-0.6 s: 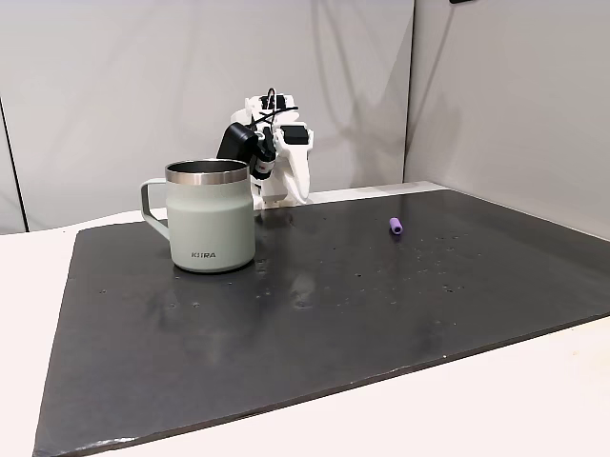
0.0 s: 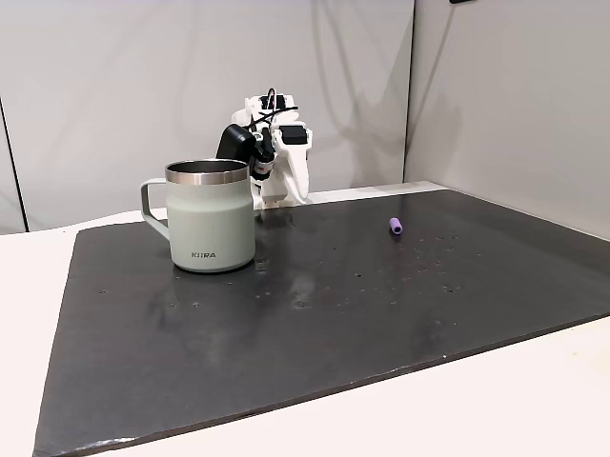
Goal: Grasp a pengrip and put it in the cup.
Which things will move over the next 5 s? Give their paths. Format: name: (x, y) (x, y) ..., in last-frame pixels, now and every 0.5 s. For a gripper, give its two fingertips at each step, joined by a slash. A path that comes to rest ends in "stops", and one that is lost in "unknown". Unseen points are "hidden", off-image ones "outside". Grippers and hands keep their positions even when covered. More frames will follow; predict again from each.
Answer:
purple pen grip: (396, 226) (396, 226) (396, 226) (396, 226) (396, 226) (396, 226) (400, 226) (393, 221) (333, 169) (237, 107) (198, 108)
white robot gripper: (300, 203)/(305, 199) (323, 192)/(335, 188) (347, 181)/(365, 177) (367, 177)/(392, 173) (378, 201)/(407, 199) (389, 226)/(422, 225) (390, 228)/(405, 226) (386, 224)/(396, 222) (329, 169)/(339, 168) (237, 111)/(247, 111) (203, 115)/(210, 114)

